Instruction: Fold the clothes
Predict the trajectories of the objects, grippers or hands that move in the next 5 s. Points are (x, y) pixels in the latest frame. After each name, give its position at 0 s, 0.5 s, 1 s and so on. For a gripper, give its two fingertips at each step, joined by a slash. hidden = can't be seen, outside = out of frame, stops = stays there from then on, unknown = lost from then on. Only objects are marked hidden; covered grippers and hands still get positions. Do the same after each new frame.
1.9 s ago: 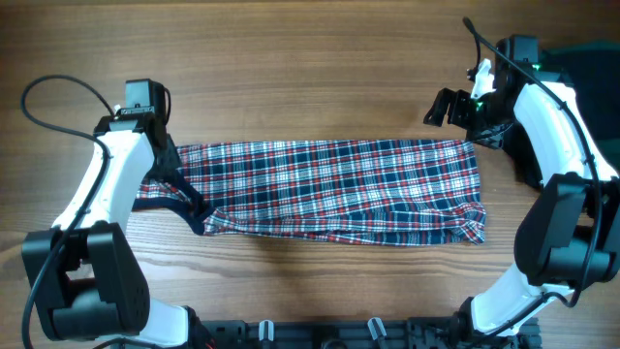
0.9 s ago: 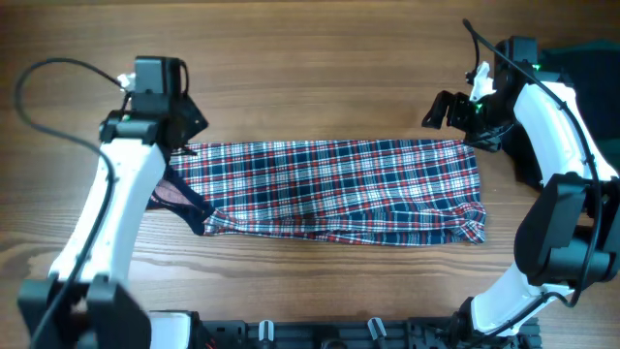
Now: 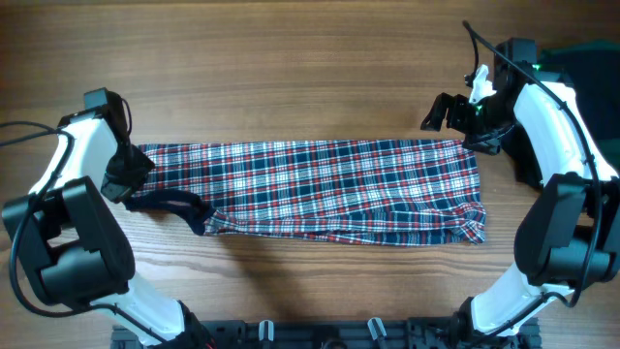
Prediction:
plaid garment: (316, 191) (315, 191) (314, 191) (314, 191) (314, 191) (321, 191) (333, 191) (345, 191) (354, 191) (362, 192) (369, 193)
robot's left gripper: (132, 193)/(132, 193) (86, 202)/(112, 176) (108, 196)/(132, 170) (118, 200)/(142, 173) (132, 191)/(143, 177) (140, 181)/(141, 181) (144, 160)/(144, 160) (230, 160)/(230, 160) (284, 160)/(284, 160) (320, 170)/(320, 170) (350, 173)/(350, 173)
robot's right gripper: (424, 127)/(463, 144) (442, 140)/(485, 158) (443, 140)/(487, 157) (443, 140)/(487, 158) (443, 141)/(487, 158) (443, 141)/(487, 158) (447, 129)/(491, 147) (482, 128)/(525, 152) stops

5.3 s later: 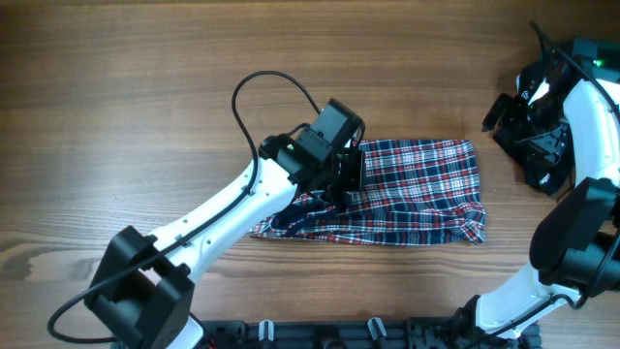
plaid garment: (372, 193) (369, 192) (367, 192) (367, 192) (367, 192) (367, 192) (366, 192) (361, 191) (354, 190) (341, 189) (323, 188)
robot's left gripper: (355, 175)/(360, 175) (357, 179)/(381, 181) (331, 166)/(342, 167) (353, 165)/(363, 166) (313, 130)/(335, 131) (250, 132)/(283, 126) (235, 135)/(269, 128) (228, 137)/(263, 131) stops
robot's right gripper: (485, 130)/(527, 155) (485, 133)/(527, 158) (502, 116)/(547, 143) (500, 122)/(545, 150) (475, 156)/(519, 183) (453, 187)/(491, 212) (431, 190)/(468, 212) (449, 200)/(450, 200) (450, 182)/(451, 182) (417, 168)/(418, 168) (353, 156)/(355, 156)

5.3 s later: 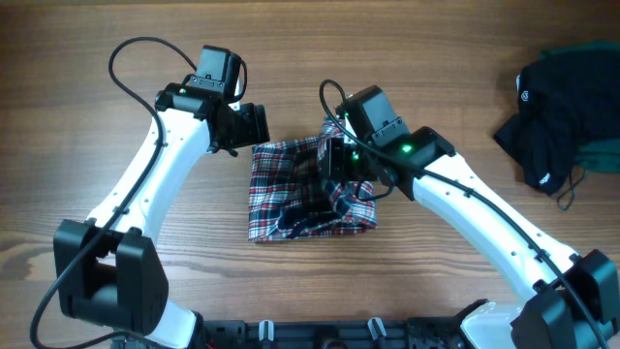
plaid garment: (311, 187) (297, 190) (288, 191) stops
robot's left gripper: (227, 139)/(263, 132) (205, 140)/(240, 130) (203, 141)/(238, 130) (202, 142)/(238, 132) (202, 144)/(238, 134) (169, 149)/(204, 132) (144, 157)/(179, 135) (145, 158)/(180, 135) (147, 158)/(181, 135) (147, 158)/(182, 136) (186, 195)/(219, 171)
robot's right gripper: (323, 163)/(324, 163) (299, 169)/(300, 169) (248, 201)/(278, 199) (260, 172)/(306, 167) (304, 198)/(304, 198) (296, 206)/(296, 206) (267, 232)/(267, 232) (263, 242)/(267, 242) (281, 175)/(291, 175) (263, 243)/(265, 242) (352, 111)/(401, 121)

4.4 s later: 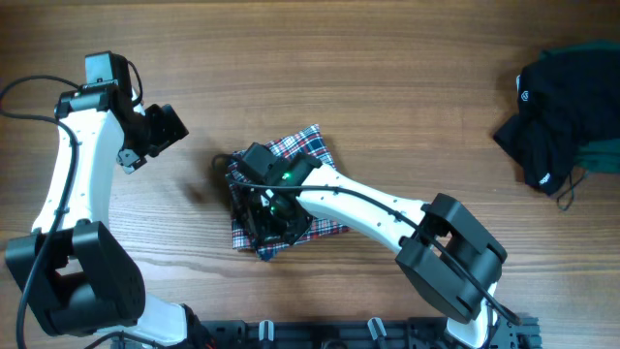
plaid garment: (289, 190) (289, 190) (289, 190) (290, 190) (293, 187) (253, 139) (192, 88) (139, 77) (115, 69) (112, 64) (112, 63)
robot's left gripper: (147, 158)/(182, 135) (168, 182)/(203, 158) (230, 216)/(251, 191) (233, 209)/(255, 189) (262, 205)/(265, 202) (234, 140)/(235, 140) (163, 98)/(164, 97) (125, 93)/(126, 92) (114, 87)/(115, 85) (110, 81)/(111, 79) (116, 94)/(126, 59)
robot's right gripper: (264, 243)/(265, 243) (307, 140)/(356, 144) (446, 80)/(492, 100) (446, 79)/(493, 97) (445, 80)/(493, 97) (453, 89)/(502, 106) (454, 96)/(505, 112) (454, 107)/(504, 123) (453, 117)/(504, 133) stops

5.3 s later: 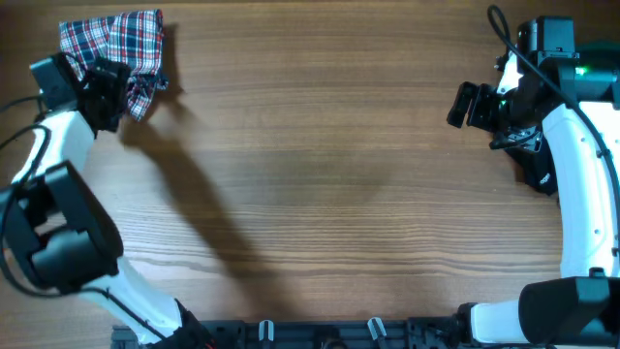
robot's left gripper: (119, 107)/(129, 67) (121, 78)/(121, 78) (135, 96)/(142, 84) (86, 73)/(122, 44) (86, 74)/(122, 45) (86, 74)/(122, 45) (86, 74)/(122, 46) (86, 74)/(122, 46) (86, 74)/(122, 46) (86, 74)/(122, 46) (100, 90)/(137, 62)
robot's right gripper: (451, 118)/(501, 135) (448, 114)/(497, 131) (446, 110)/(495, 128) (478, 112)/(535, 133) (476, 133)/(532, 155) (466, 127)/(520, 148) (441, 151)/(499, 132) (428, 183)/(482, 163) (441, 179)/(491, 176) stops

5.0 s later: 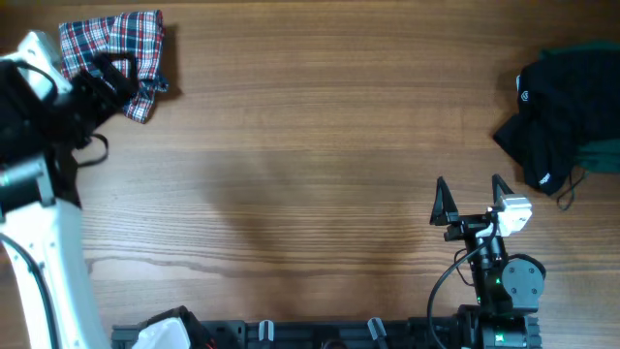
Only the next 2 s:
robot's left gripper: (100, 90)/(137, 62) (157, 165)/(204, 162) (179, 177)/(224, 184) (171, 185)/(217, 185) (170, 185)/(216, 185)

